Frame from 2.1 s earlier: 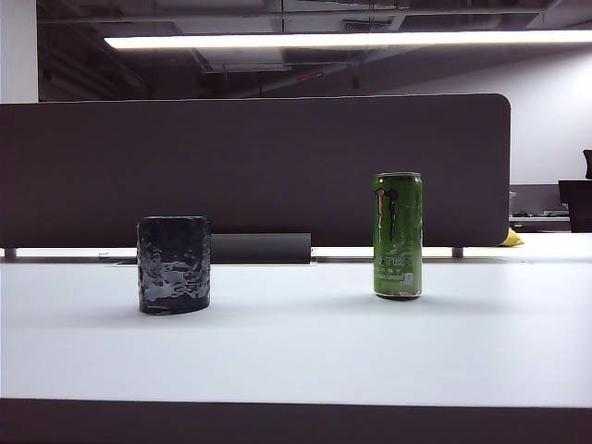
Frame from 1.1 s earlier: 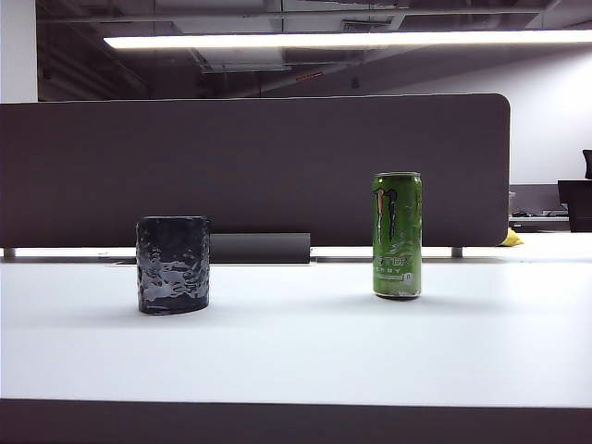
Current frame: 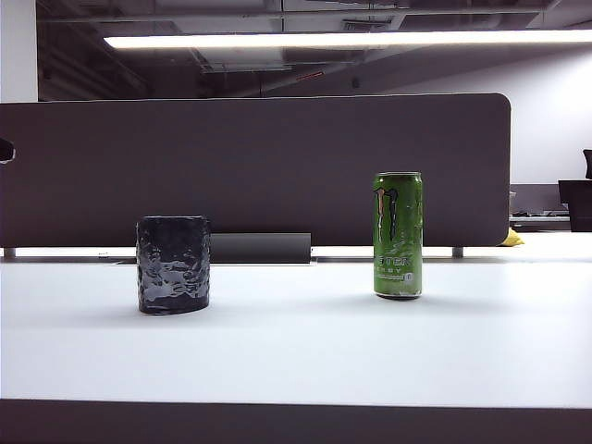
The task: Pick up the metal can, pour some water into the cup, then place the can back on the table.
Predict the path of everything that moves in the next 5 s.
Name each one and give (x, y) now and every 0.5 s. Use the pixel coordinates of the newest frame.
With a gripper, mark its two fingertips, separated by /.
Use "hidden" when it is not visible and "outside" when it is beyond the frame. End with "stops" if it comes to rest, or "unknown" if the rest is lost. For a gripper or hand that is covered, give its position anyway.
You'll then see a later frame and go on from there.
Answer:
robot's right gripper: outside outside (482, 35)/(520, 68) (401, 156)/(459, 170) (372, 205)/(426, 211) (364, 202)/(417, 207) (364, 202)/(416, 208) (362, 201)/(412, 208) (368, 202)/(407, 207) (368, 202)/(406, 207) (370, 203)/(399, 207)

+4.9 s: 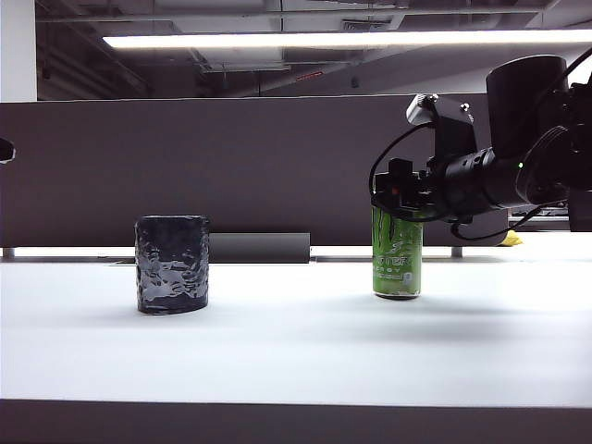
green Monster energy can: (397, 235) (394, 235) (391, 236) (364, 228) (314, 202) (269, 196) (255, 194) (249, 190) (247, 188) (246, 180) (241, 161)
robot's right gripper: (370, 203)/(399, 207) (368, 203)/(396, 207) (365, 202)/(392, 206) (340, 193)/(367, 200) (288, 166)/(315, 174) (240, 163)/(269, 166) (219, 166)/(249, 163) (206, 160)/(237, 153) (205, 165)/(236, 155) (205, 157)/(235, 147) (203, 139)/(234, 129)

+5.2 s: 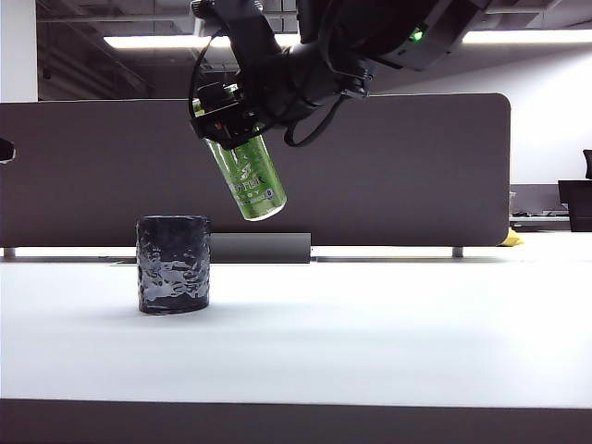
green Monster energy can: (239, 154) (238, 167) (234, 172) (227, 176) (227, 179) (230, 176) stops
robot's left gripper: (6, 155)/(6, 155) (6, 155)/(6, 155) (6, 156)/(6, 156) (6, 156)/(6, 156) (6, 155)/(6, 155) (5, 155)/(5, 155) (5, 155)/(5, 155) outside outside stops
robot's right gripper: (199, 133)/(230, 122) (197, 154)/(224, 139) (193, 159)/(220, 142) (179, 165)/(205, 147) (184, 175)/(206, 153) (188, 174)/(208, 150) (184, 179)/(202, 152) (191, 179)/(207, 151) (192, 181)/(207, 151) (193, 182)/(205, 151) (191, 188)/(201, 156)

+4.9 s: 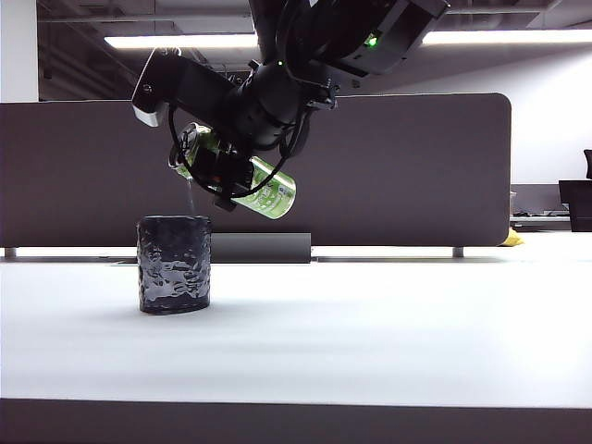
robot's right gripper: (193, 183)/(203, 151) (191, 199)/(199, 166) (193, 199)/(200, 165) (194, 199)/(201, 165) (198, 199)/(203, 165) (198, 199)/(203, 165) (199, 198)/(204, 164) (201, 198)/(205, 163) (201, 196)/(205, 161) stops

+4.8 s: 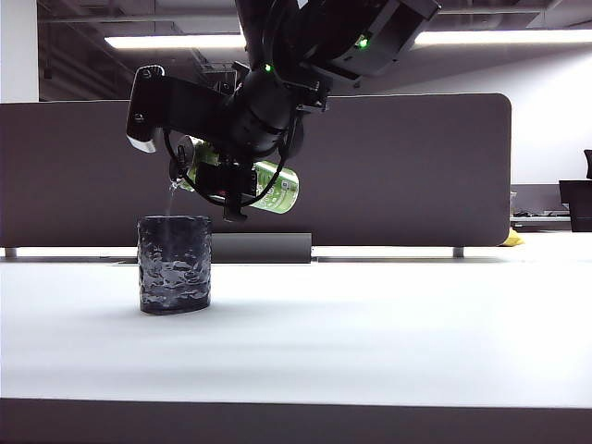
green Monster energy can: (236, 175) (237, 176) (237, 176) (235, 176) (232, 178) (250, 176) (275, 181) (290, 200) (308, 215) (326, 235) (333, 238)
robot's right gripper: (197, 194)/(201, 159) (197, 194)/(203, 160) (198, 194)/(204, 160) (192, 187)/(207, 157) (186, 170)/(211, 147) (213, 158)/(243, 148) (243, 154)/(274, 157) (256, 175)/(286, 179) (282, 195)/(313, 202) (300, 199)/(332, 206) (302, 202)/(334, 204)

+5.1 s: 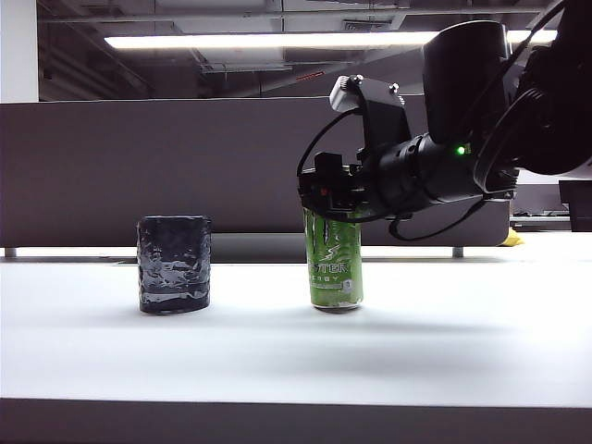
robot's right gripper: (301, 203)/(334, 204) (301, 202)/(333, 204) (303, 197)/(335, 199) (305, 197)/(337, 200) (299, 197)/(343, 201) (292, 199)/(351, 204) (300, 97)/(360, 111) outside outside outside outside

